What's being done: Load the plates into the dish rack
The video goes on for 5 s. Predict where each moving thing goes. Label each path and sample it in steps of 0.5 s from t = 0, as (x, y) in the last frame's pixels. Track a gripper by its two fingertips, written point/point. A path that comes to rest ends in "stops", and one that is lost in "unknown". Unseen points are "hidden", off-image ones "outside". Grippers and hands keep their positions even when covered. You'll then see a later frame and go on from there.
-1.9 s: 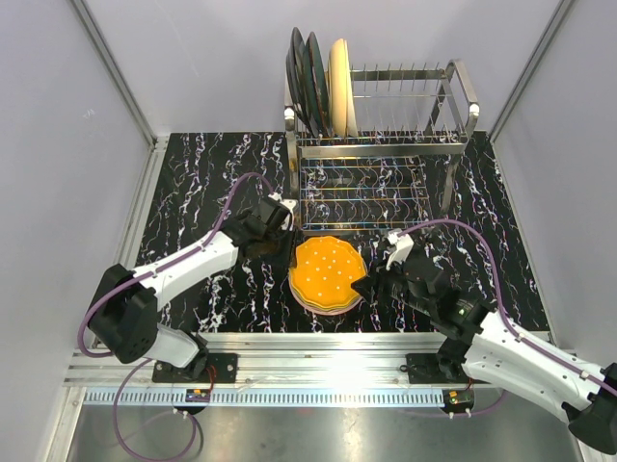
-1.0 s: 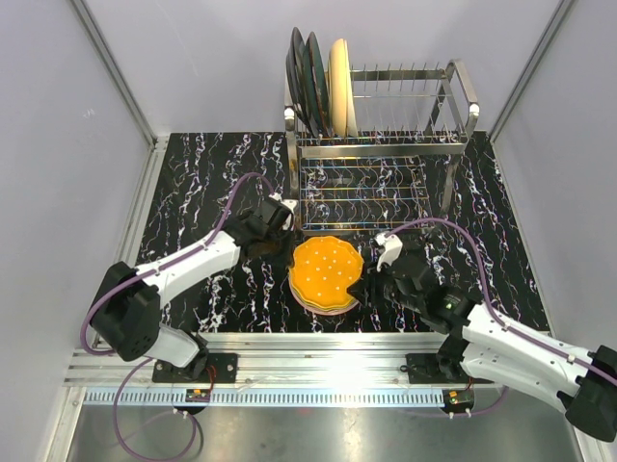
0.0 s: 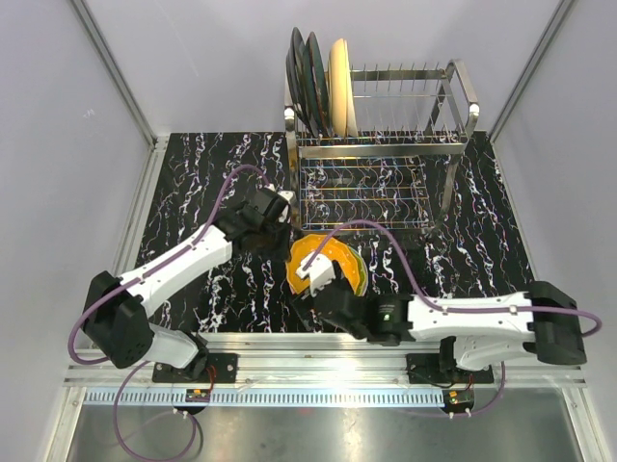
orange dotted plate: (323, 269) (322, 269) (320, 268) (319, 268) (324, 269) (334, 269) (334, 269) (346, 262) (354, 252) (364, 221) (386, 167)
robot's left gripper: (290, 258)/(290, 258) (288, 255)/(288, 255) (288, 254)/(288, 254) (290, 248)/(291, 248) (296, 243)/(300, 243) (293, 234)/(308, 235) (288, 215)/(320, 217) (269, 213)/(302, 218) (227, 218)/(264, 224) (221, 223)/(257, 230) (221, 223)/(257, 229)
robot's right gripper: (298, 304)/(322, 283) (300, 298)/(325, 278) (301, 294)/(322, 278) (303, 292)/(311, 286) (311, 292)/(317, 288) (321, 290)/(327, 287) (324, 288)/(330, 285) (329, 281)/(336, 278) (345, 265)/(351, 262) (351, 234)/(357, 230) (368, 172)/(376, 169)

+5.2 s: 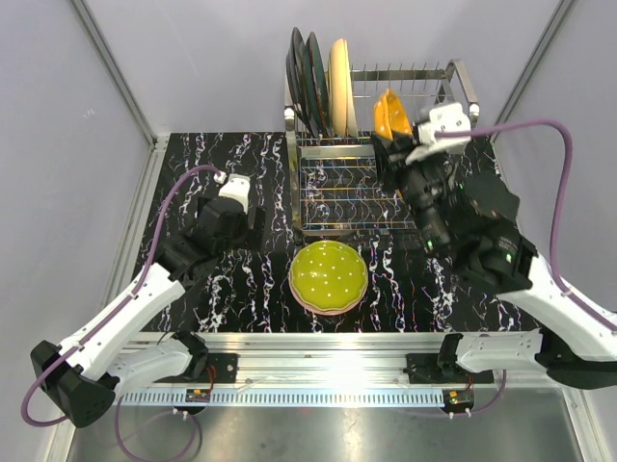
orange dotted plate: (398, 142) (398, 92) (389, 81) (376, 80) (365, 78) (366, 72) (365, 80) (365, 88) stops
robot's right gripper: (376, 132)/(384, 129) (373, 65)/(381, 63) (369, 50)/(375, 49) (356, 37)/(362, 37) (354, 47)/(358, 48) (358, 39)/(363, 41) (358, 46)/(362, 47) (364, 57)/(368, 59) (367, 59)/(375, 63) (365, 55)/(382, 63) (378, 57)/(405, 64)

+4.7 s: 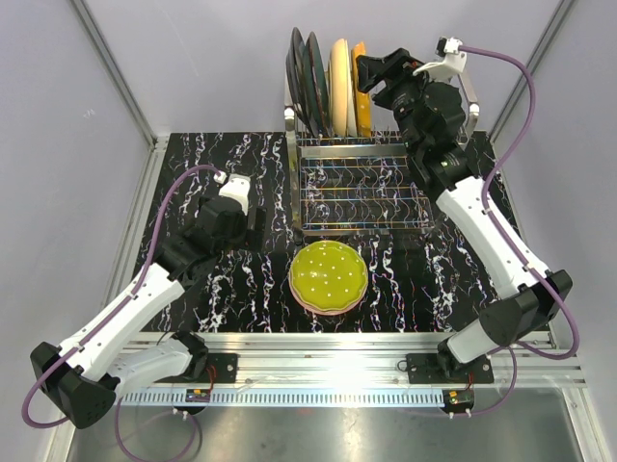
robot's left gripper: (222, 223)/(259, 230) (223, 225)/(259, 232) (212, 223)/(248, 228) (206, 222)/(244, 225) (205, 221)/(243, 223) (209, 222)/(246, 225) (210, 223)/(247, 225) (211, 223)/(248, 226) (211, 223)/(248, 226) (214, 224)/(251, 227) (222, 226)/(258, 231)
robot's right gripper: (360, 58)/(384, 68) (399, 85)/(418, 83) (350, 238)/(362, 228) (321, 284)/(334, 277) (302, 282)/(323, 272) (282, 284)/(300, 275) (292, 288)/(303, 282) (296, 292)/(304, 288) (297, 290)/(299, 289) stops

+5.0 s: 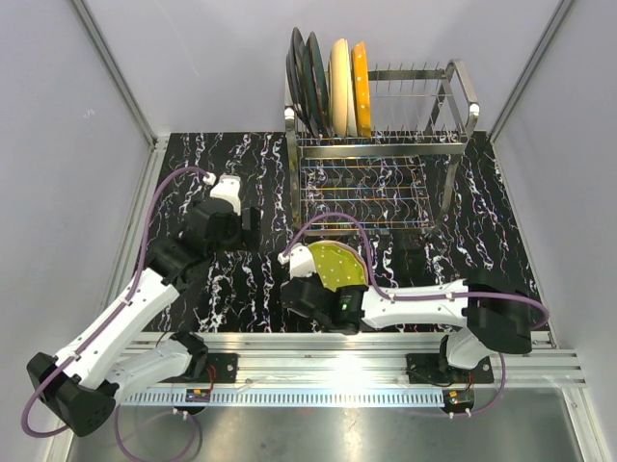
robot's left gripper: (222, 227)/(258, 231) (254, 237)/(285, 239) (281, 250)/(308, 249) (290, 265)/(313, 262) (300, 266)/(312, 264) (303, 267)/(307, 266) (300, 269)/(304, 268) (298, 267)/(301, 266) (294, 266)/(299, 266) (293, 265)/(297, 264) (295, 257)/(299, 257)
robot's right gripper: (297, 289)/(298, 289) (298, 290)/(299, 289) (300, 288)/(301, 287) (301, 287)/(302, 287) (302, 286)/(303, 286) (303, 287)/(304, 287) (300, 287)/(308, 283) (296, 300)/(325, 283) (298, 310)/(327, 291) (303, 308)/(329, 293) (311, 301)/(329, 292)

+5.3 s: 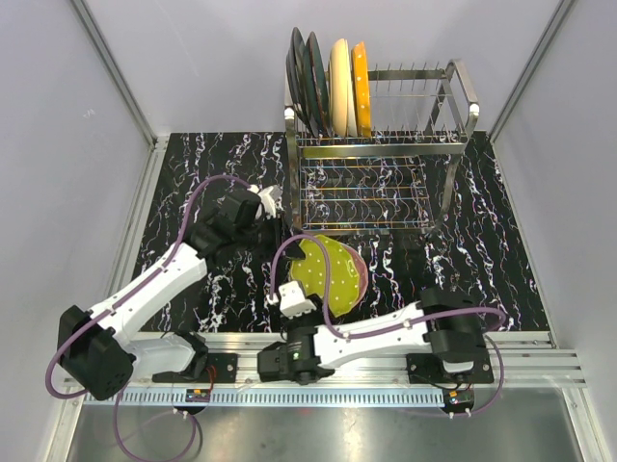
green dotted plate: (324, 275) (320, 277) (318, 283) (318, 286) hidden hidden (368, 240) (388, 186) (413, 124) (417, 83) (397, 71)
robot's left gripper: (299, 256)/(304, 255) (300, 253)/(309, 252) (301, 252)/(313, 250) (296, 239)/(313, 240) (264, 209)/(293, 216) (219, 223)/(254, 229) (213, 228)/(249, 232) (210, 227)/(247, 231) (213, 228)/(249, 233) (216, 229)/(251, 234) (218, 231)/(254, 236)
robot's right gripper: (312, 302)/(324, 297) (308, 300)/(322, 297) (318, 295)/(330, 292) (317, 288)/(326, 284) (321, 275)/(329, 271) (330, 259)/(337, 256) (360, 228)/(368, 226) (377, 169)/(387, 166) (416, 92)/(428, 91) (399, 47)/(409, 46) (387, 49)/(395, 48)

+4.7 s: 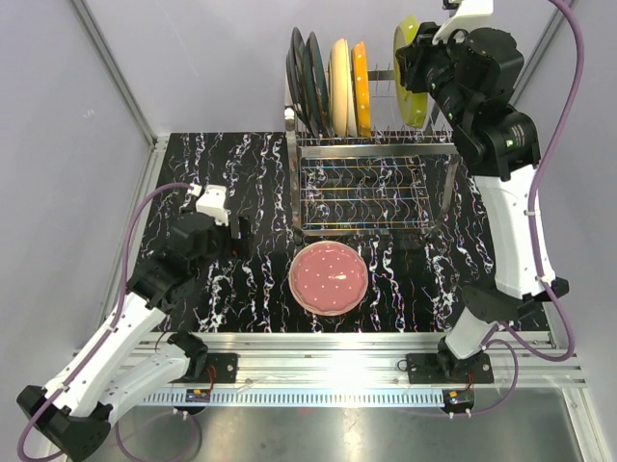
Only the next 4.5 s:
green dotted plate: (411, 72) (387, 70) (380, 71) (381, 70) (382, 72) (380, 82) (379, 87) stops
robot's right gripper: (400, 50)/(409, 49) (376, 51)/(384, 50) (370, 52)/(378, 51) (371, 53)/(379, 52) (375, 46)/(383, 46) (371, 60)/(379, 60) (372, 66)/(380, 67) (369, 60)/(384, 61) (379, 53)/(404, 53) (397, 165)/(422, 157)

